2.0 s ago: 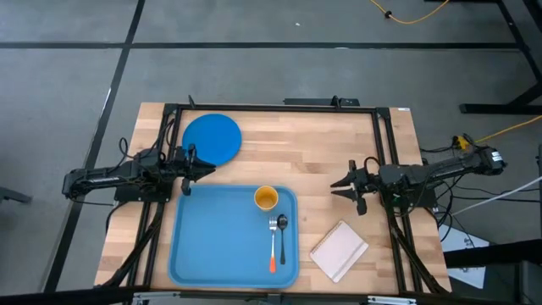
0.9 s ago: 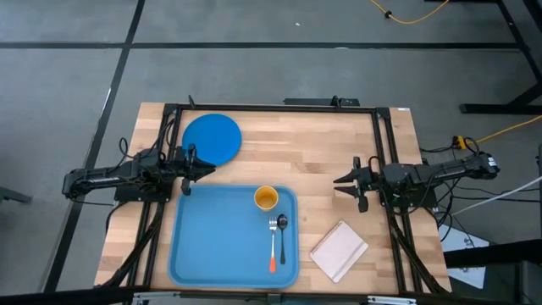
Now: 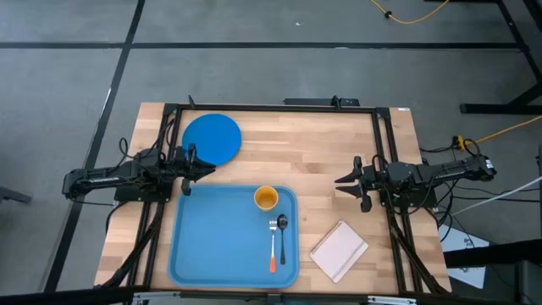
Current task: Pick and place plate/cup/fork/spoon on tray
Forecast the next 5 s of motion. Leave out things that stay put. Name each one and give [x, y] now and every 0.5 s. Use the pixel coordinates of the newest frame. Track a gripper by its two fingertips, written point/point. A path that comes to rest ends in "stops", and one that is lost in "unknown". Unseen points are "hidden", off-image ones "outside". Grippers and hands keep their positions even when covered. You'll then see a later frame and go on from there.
robot's left gripper: [216, 167]/[216, 170] [216, 167]/[216, 170] [211, 148]/[212, 150] [211, 142]/[211, 145] [231, 134]/[231, 137] [241, 115]/[243, 116] [224, 113]/[227, 114] [233, 120]/[236, 122] [244, 122]/[247, 123] [220, 134]/[224, 134] [221, 136]/[224, 136]

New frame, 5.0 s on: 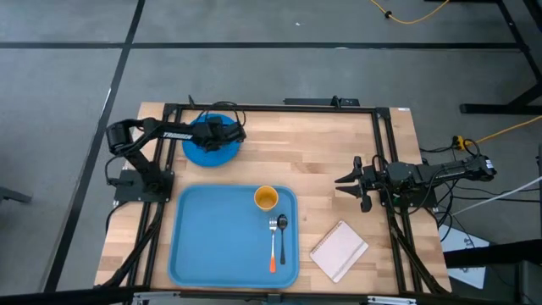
blue round plate: [212, 140] [213, 139] [221, 139] [228, 140] [247, 140] [262, 141] stops
robot's left gripper: [221, 136]/[224, 136] [228, 138]/[231, 138] [253, 130]/[256, 131] [230, 133]/[233, 133] [241, 136]/[244, 136] [269, 139]/[271, 139] [251, 125]/[254, 126] [227, 132]/[230, 132] [227, 133]/[228, 133] [231, 136]/[233, 136] [229, 136]/[233, 137]

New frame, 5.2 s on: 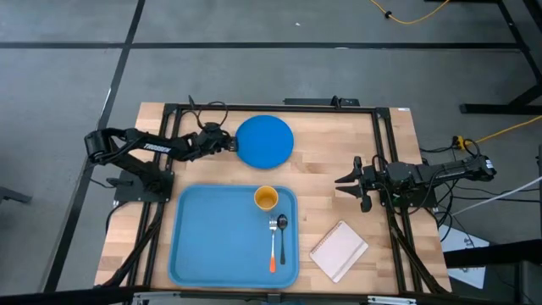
blue round plate: [264, 141] [266, 141] [272, 140] [280, 125] [284, 120] [269, 163] [251, 202] [239, 225] [229, 234] [226, 236] [226, 238]
robot's left gripper: [229, 139]/[233, 139] [237, 143]/[241, 143] [245, 143]/[246, 143] [255, 119]/[255, 119] [255, 111]/[255, 111] [232, 147]/[232, 147] [222, 179]/[222, 179] [214, 199]/[214, 199] [207, 206]/[207, 206] [204, 212]/[204, 212] [204, 214]/[205, 216]

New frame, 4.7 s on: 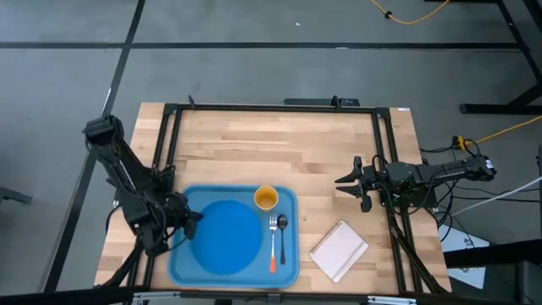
robot's left gripper: [204, 213]/[204, 214] [204, 214]/[205, 216] [202, 205]/[204, 208] [207, 176]/[209, 180] [217, 144]/[221, 147] [260, 181]/[259, 187] [223, 151]/[223, 158] [203, 151]/[204, 156] [215, 164]/[215, 169] stops

